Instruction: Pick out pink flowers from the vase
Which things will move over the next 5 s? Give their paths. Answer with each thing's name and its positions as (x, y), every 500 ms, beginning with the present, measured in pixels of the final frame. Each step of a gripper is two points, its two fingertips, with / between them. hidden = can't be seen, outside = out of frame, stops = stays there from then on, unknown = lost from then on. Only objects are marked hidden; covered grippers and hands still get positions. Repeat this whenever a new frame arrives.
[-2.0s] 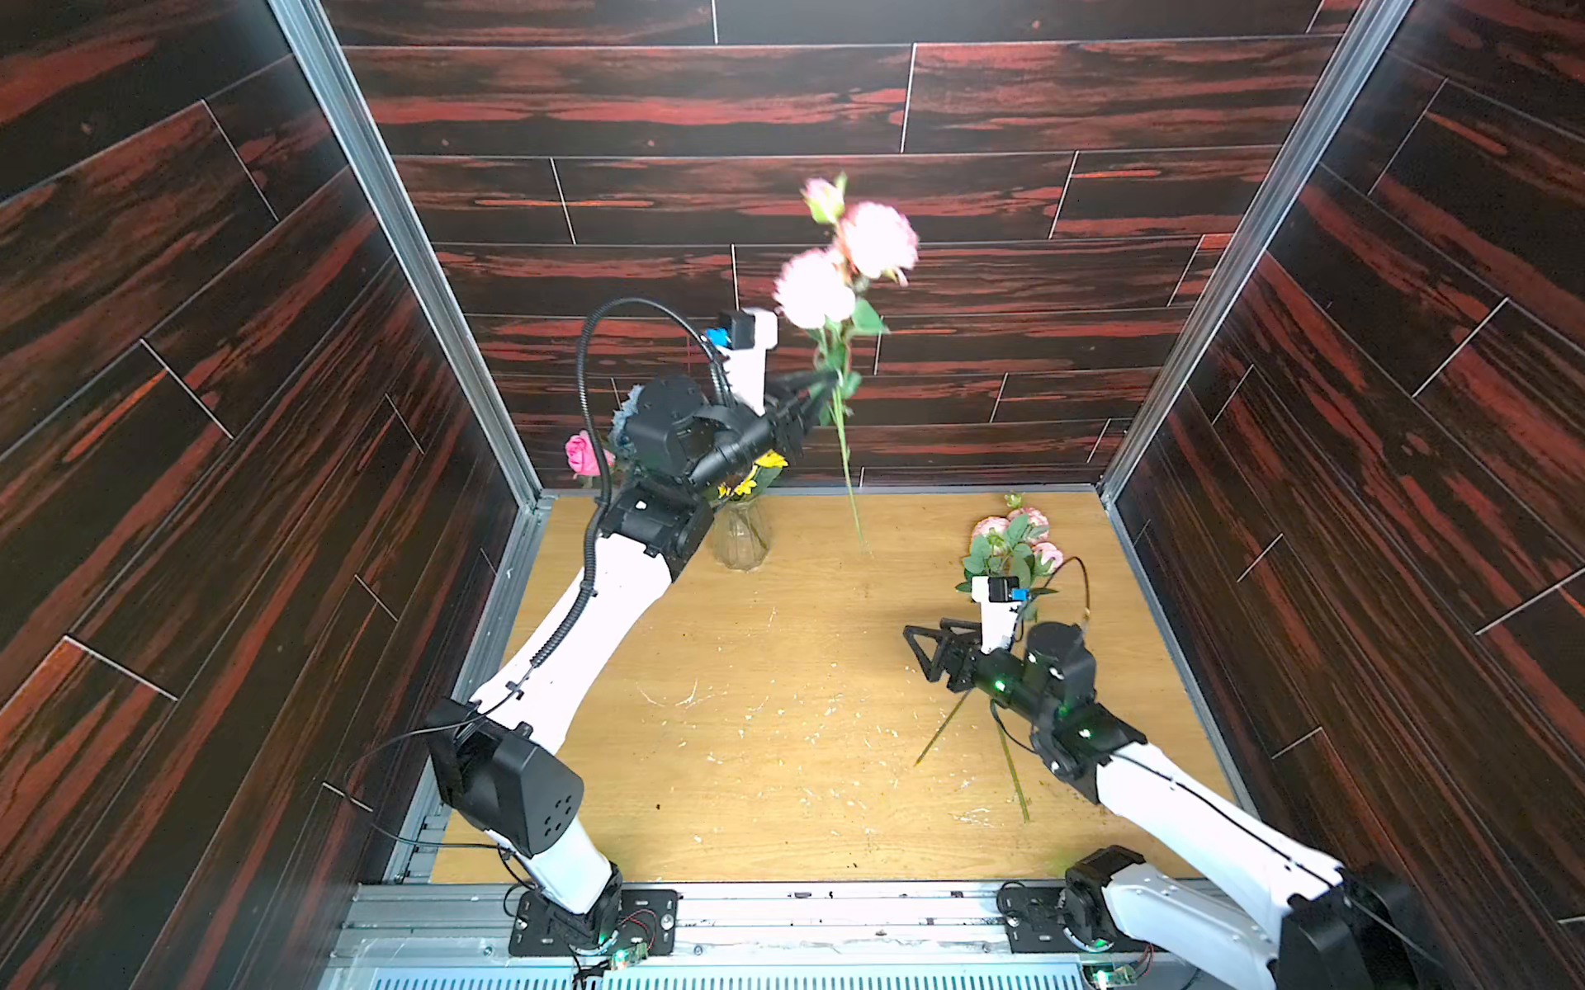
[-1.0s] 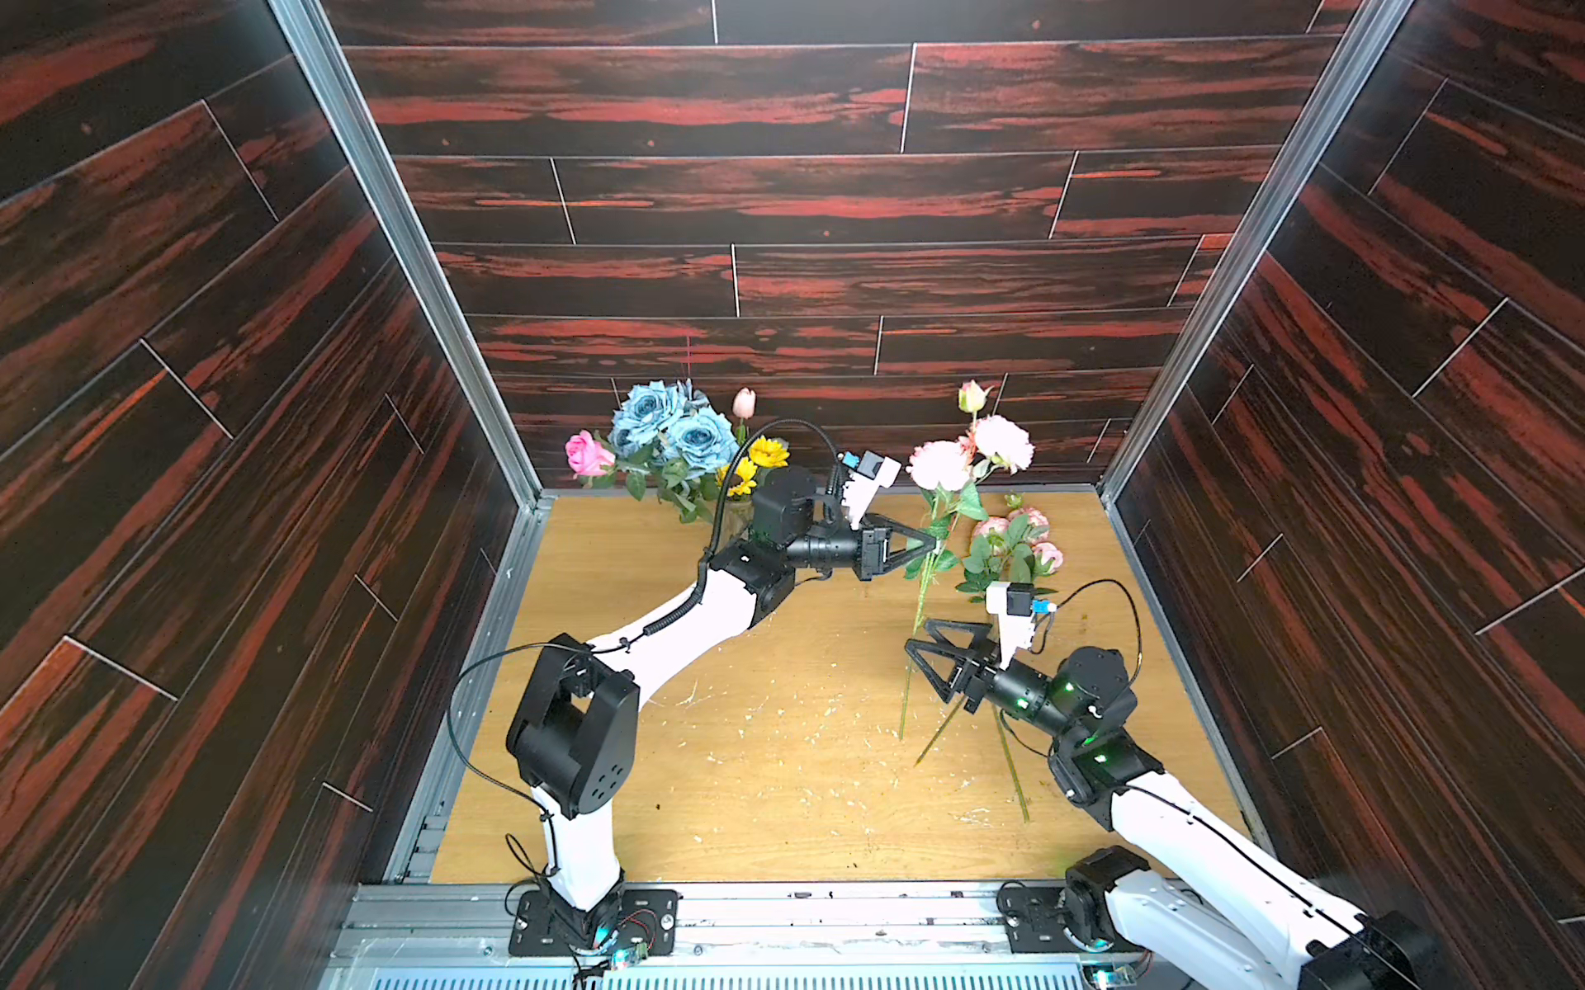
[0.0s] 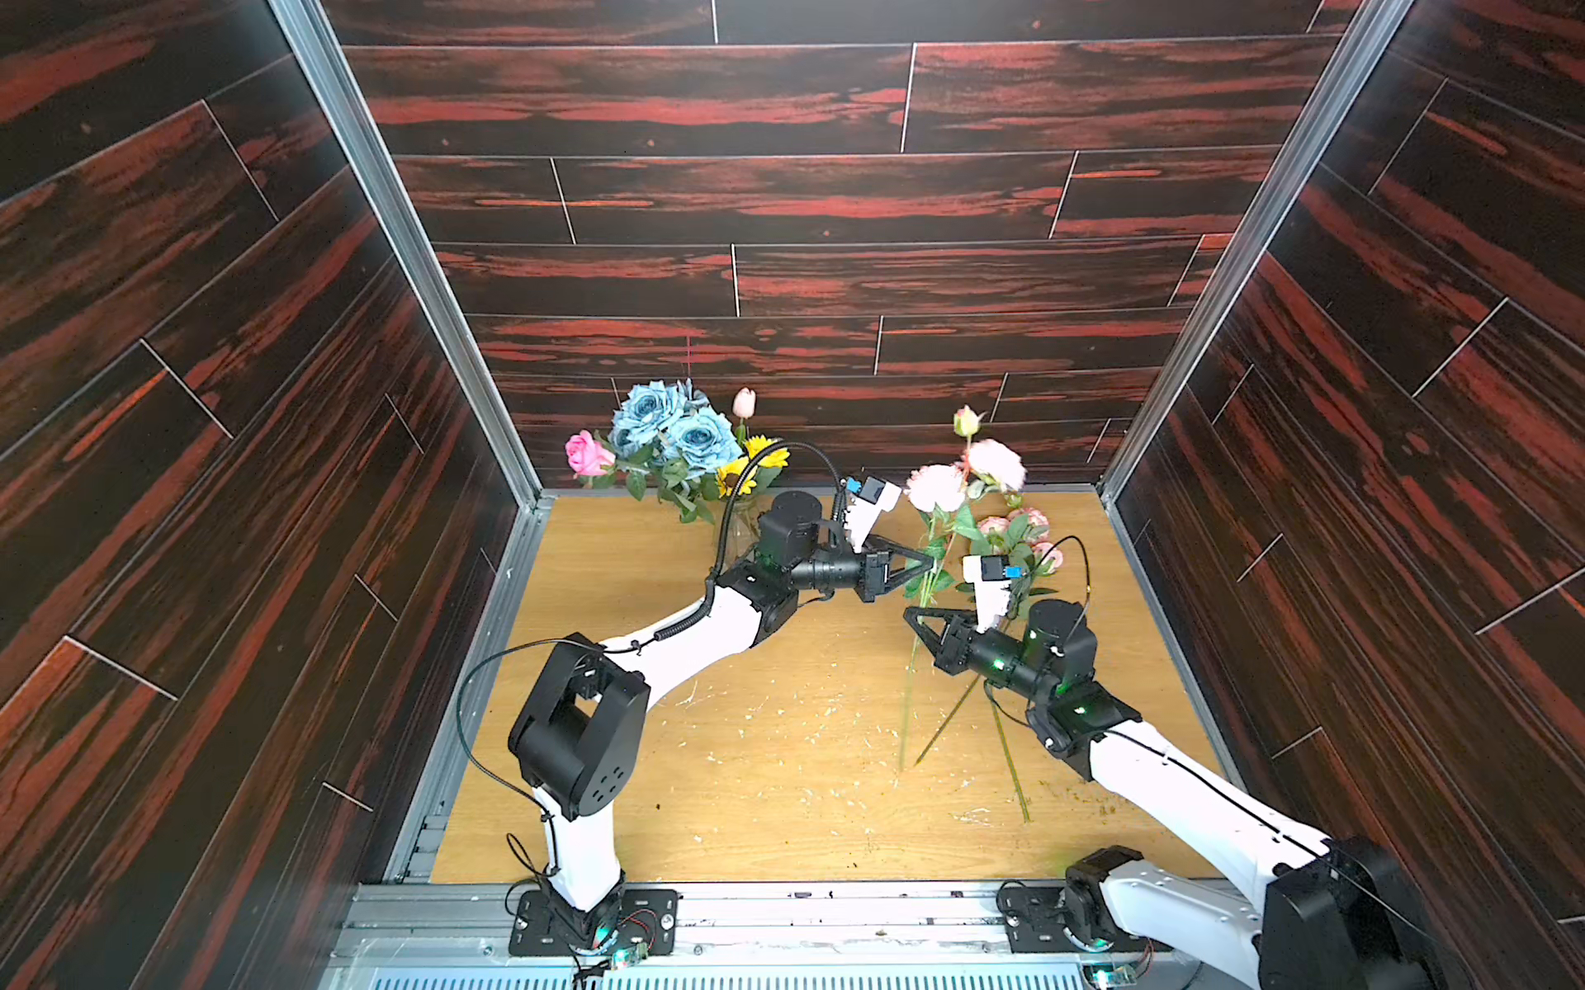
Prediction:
pale pink peony stem: (948, 542) (958, 490) (976, 540) (991, 594) (995, 602) stops
robot's left gripper: (932, 562)/(934, 564) (847, 539)/(891, 546) (772, 538)/(826, 536) (767, 542)/(821, 539) (769, 543)/(824, 539) (769, 543)/(828, 540) (760, 529)/(821, 527) (754, 532)/(813, 545) (754, 423)/(818, 412) (745, 449)/(803, 435) (736, 458)/(792, 447)
robot's right gripper: (910, 607)/(912, 606) (940, 543)/(942, 544) (970, 569)/(973, 569) (984, 623)/(986, 623) (989, 642)/(992, 643) (981, 640)/(997, 644) (989, 598)/(1035, 610) (932, 621)/(972, 626) (923, 624)/(962, 630) stops

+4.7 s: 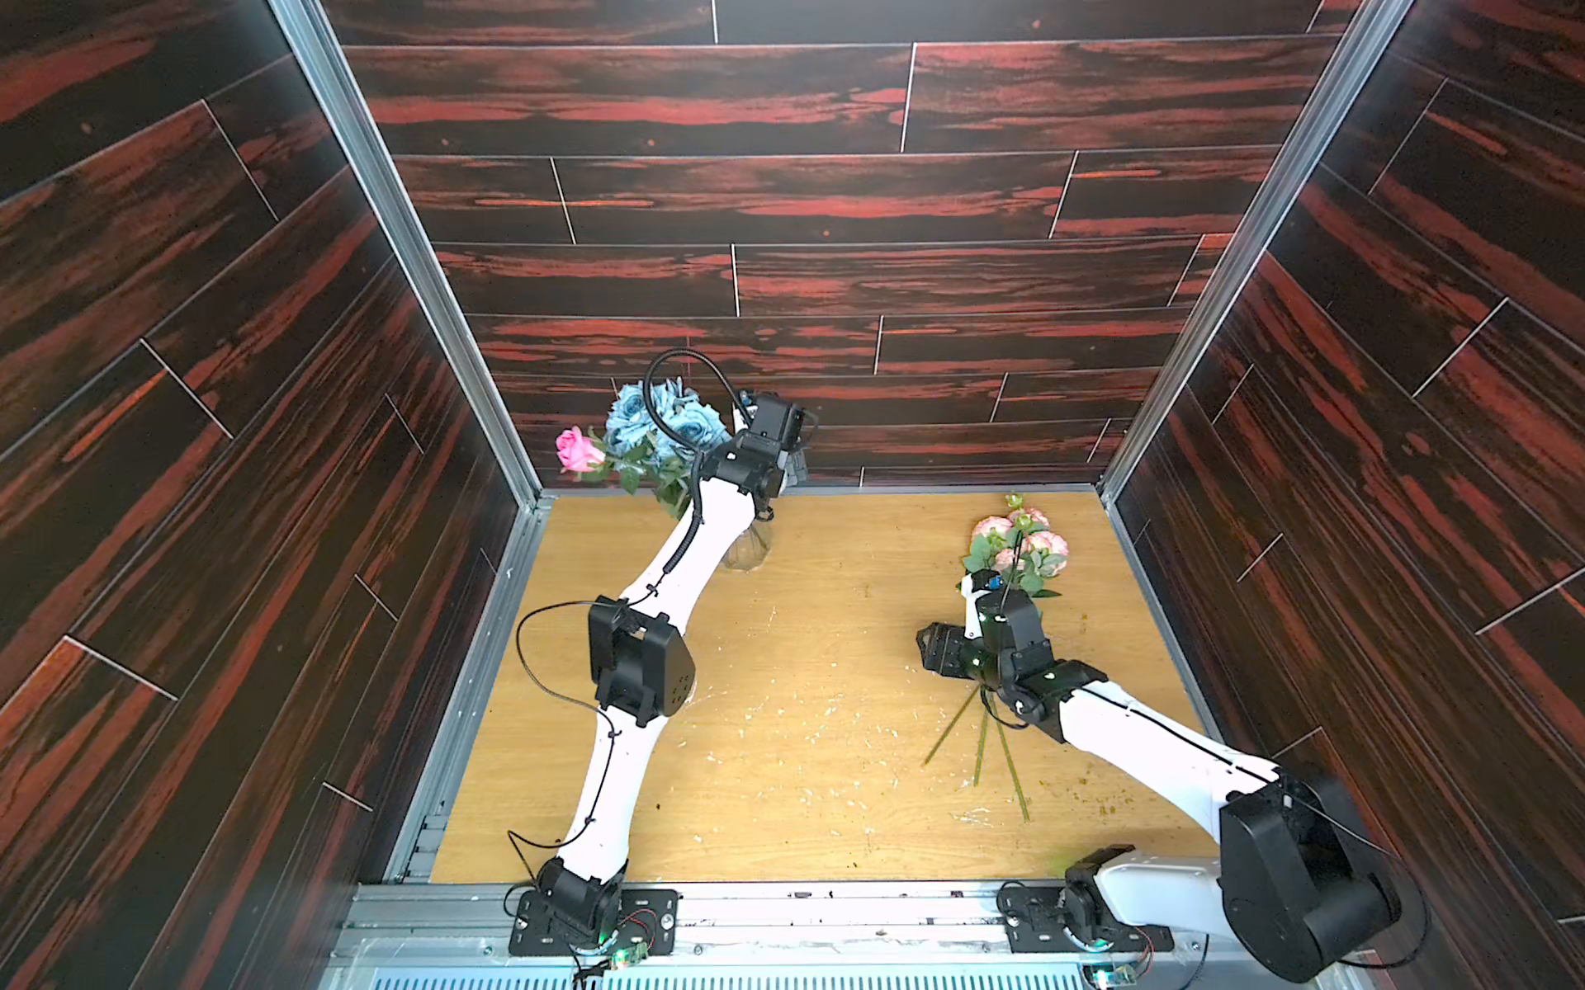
robot's left gripper: (730, 471)/(786, 459) (732, 445)/(789, 434) (729, 438)/(779, 430) (737, 435)/(766, 429) (750, 428)/(753, 428) (752, 427)/(754, 427) (736, 414)/(760, 409) (727, 413)/(767, 405) (739, 429)/(778, 424) (757, 426)/(762, 426) (753, 413)/(758, 412)

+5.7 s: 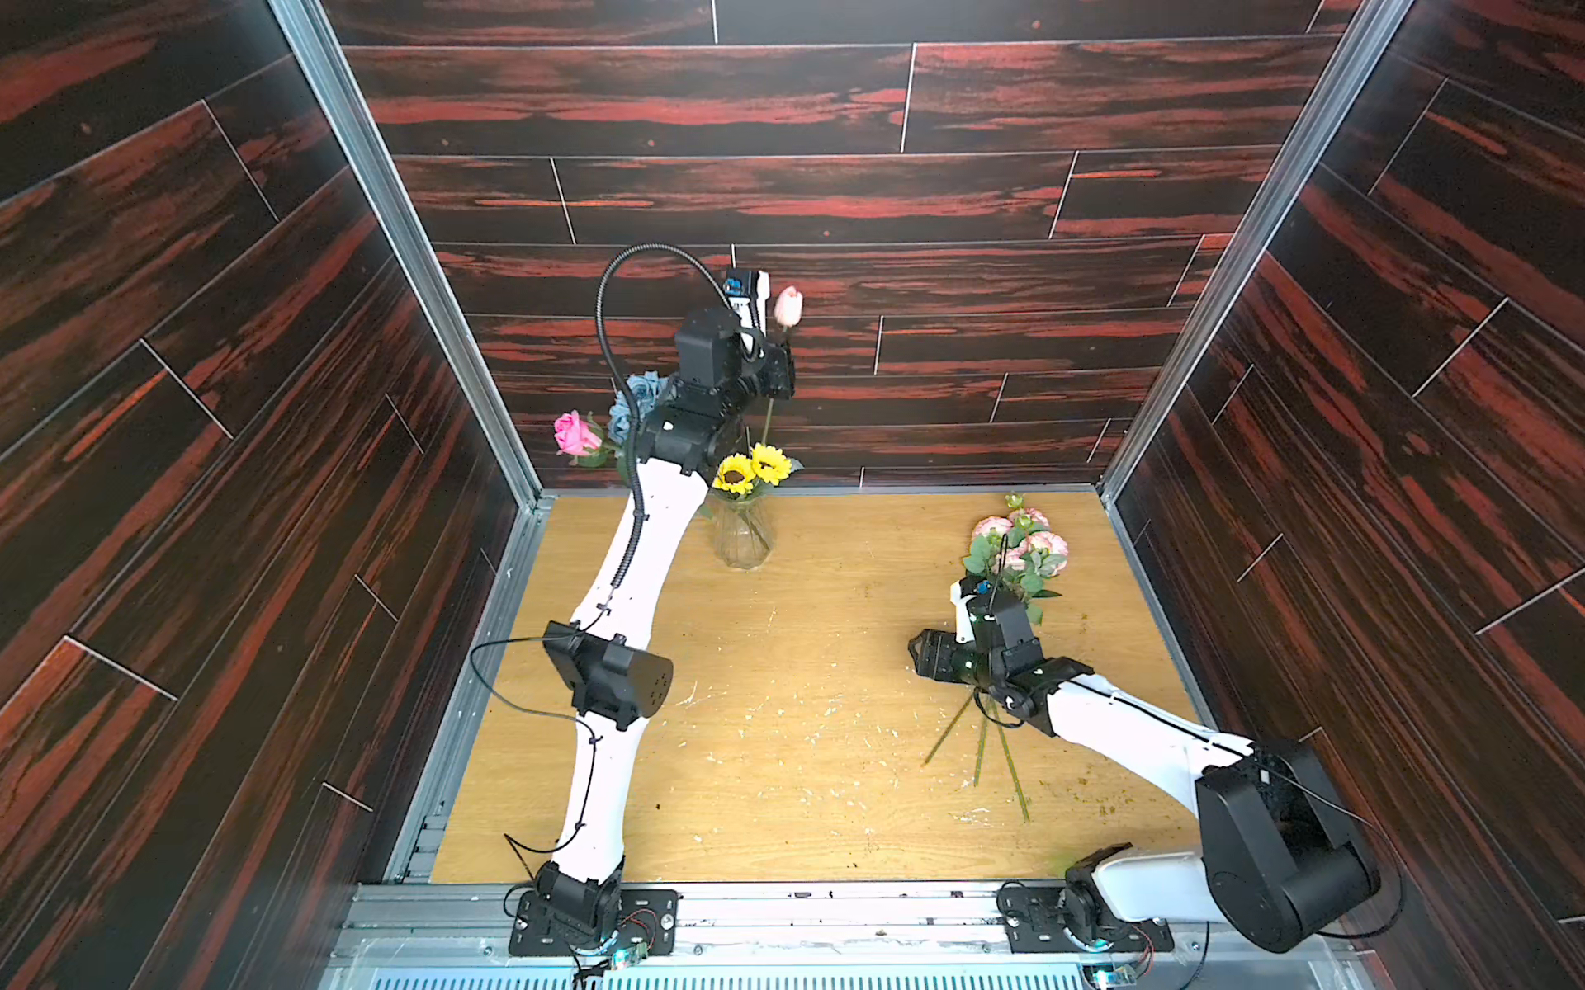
pale pink tulip: (773, 386) (849, 363) (894, 480) (918, 588) (936, 591) (934, 587) (972, 588) (1010, 589) (976, 594) (978, 604) (965, 610)
robot's left gripper: (782, 337)/(790, 338) (837, 302)/(841, 303) (905, 449)/(907, 451) (930, 543)/(932, 544) (942, 544)/(944, 545) (941, 534)/(945, 536) (890, 527)/(935, 546) (809, 564)/(862, 577) (820, 568)/(866, 579) (819, 564)/(865, 577) (808, 589)/(858, 595)
robot's right gripper: (909, 638)/(947, 643) (910, 630)/(948, 633) (938, 640)/(972, 628) (920, 643)/(951, 630) (919, 641)/(928, 637) (919, 638)/(919, 638) (935, 618)/(935, 618) (991, 632)/(991, 632) (971, 628)/(971, 628) (975, 644)/(975, 644) (970, 634)/(990, 641)

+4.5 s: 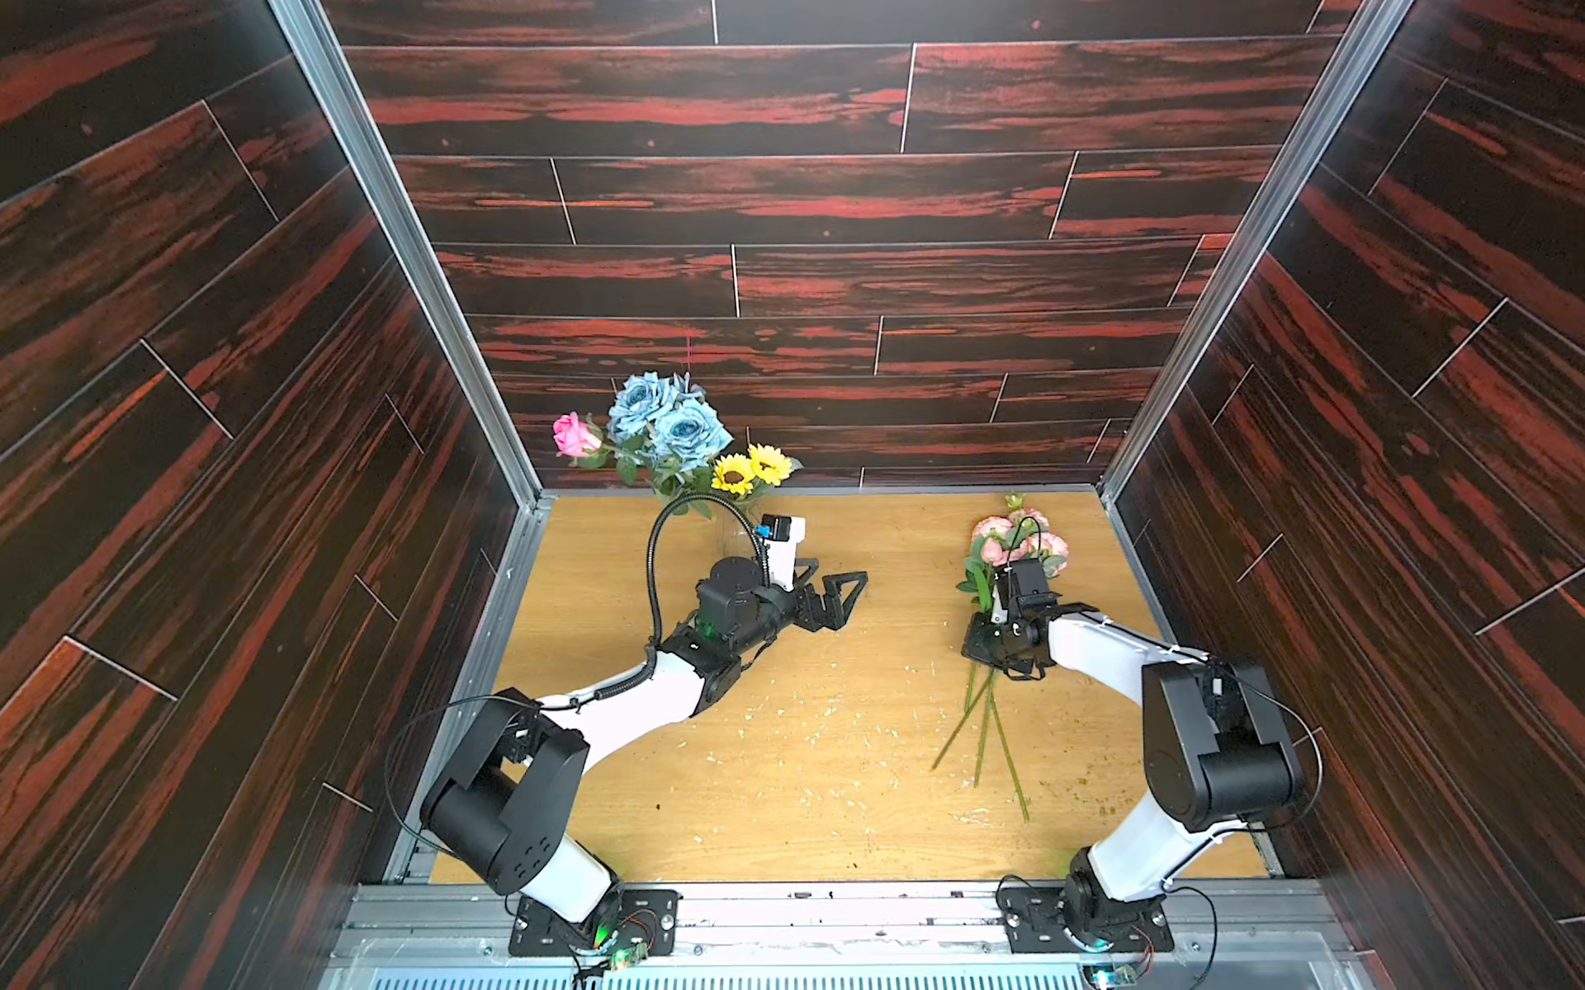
pale pink tulip: (978, 604) (965, 610) (939, 619) (939, 619) (939, 619) (939, 619) (939, 619) (981, 621) stops
robot's left gripper: (819, 564)/(865, 577) (808, 589)/(858, 595) (732, 648)/(790, 646) (643, 654)/(708, 637) (592, 664)/(657, 638) (590, 662)/(656, 636) (590, 661)/(656, 635) (591, 660)/(656, 632) (569, 641)/(633, 607) (538, 643)/(602, 614) (565, 638)/(626, 621)
robot's right gripper: (975, 644)/(975, 644) (970, 634)/(990, 641) (962, 629)/(992, 639) (896, 565)/(922, 573) (907, 581)/(936, 592) (921, 570)/(952, 577) (895, 585)/(925, 591) (947, 597)/(978, 607) (933, 551)/(976, 560) (972, 591)/(1026, 599) (1018, 610)/(1076, 623)

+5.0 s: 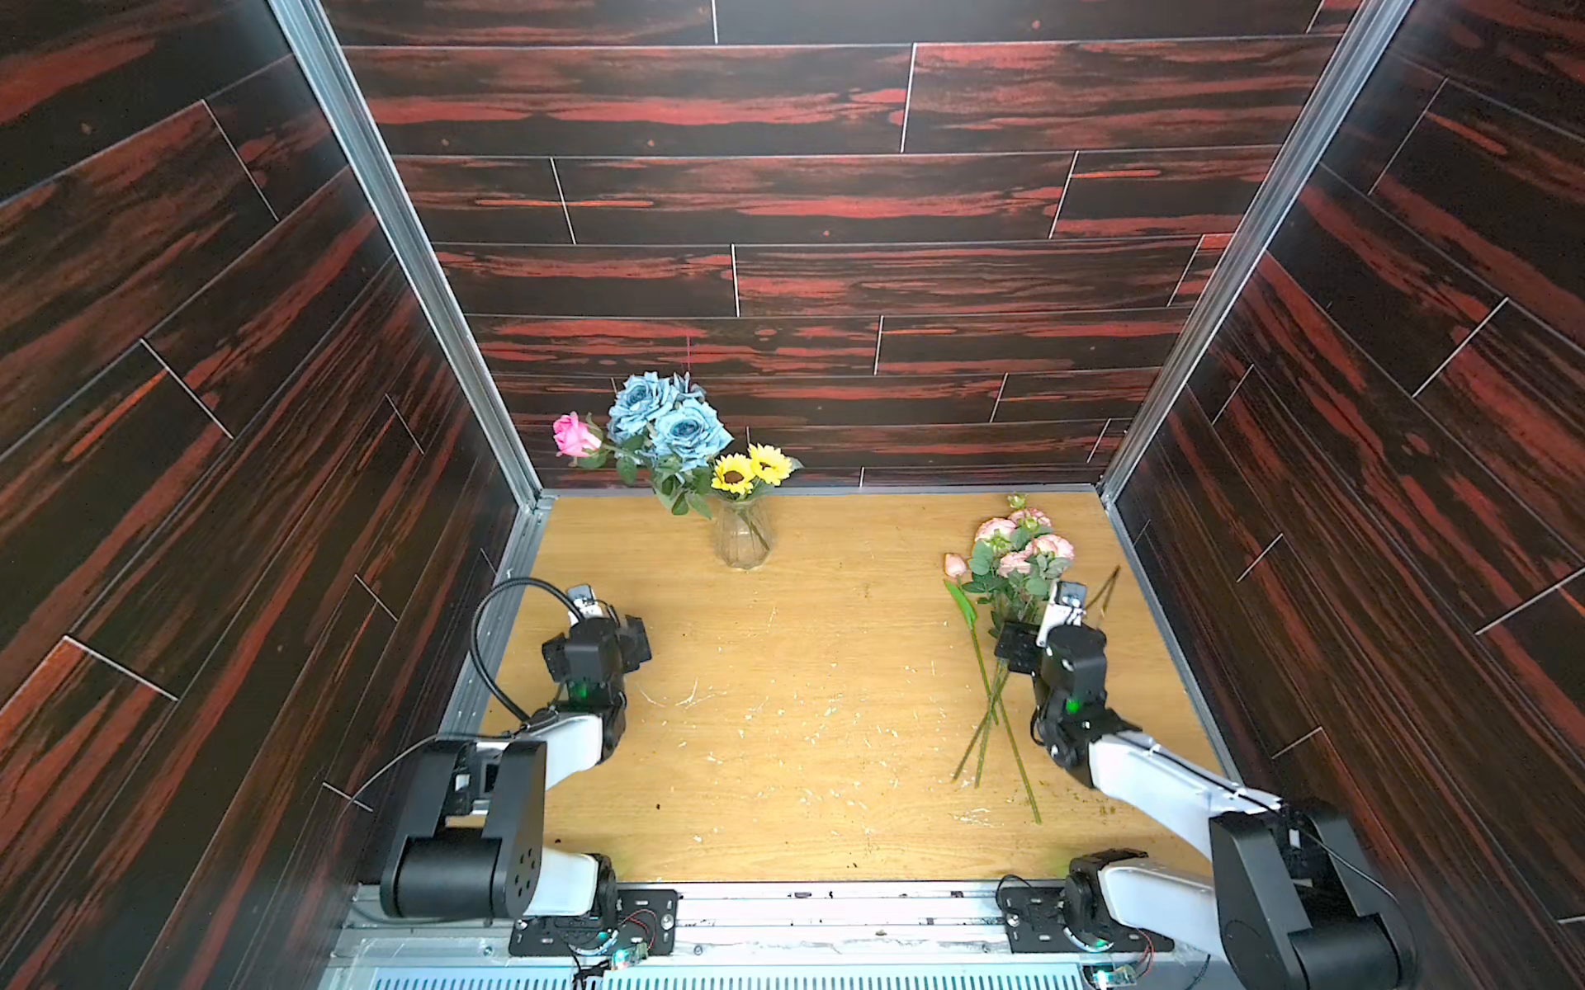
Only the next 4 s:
robot's right gripper: (1018, 610)/(1076, 623) (1030, 611)/(1091, 624) (1053, 606)/(1114, 625) (1051, 605)/(1111, 624) (1047, 606)/(1108, 623) (1046, 606)/(1106, 623) (1028, 609)/(1086, 615) stops

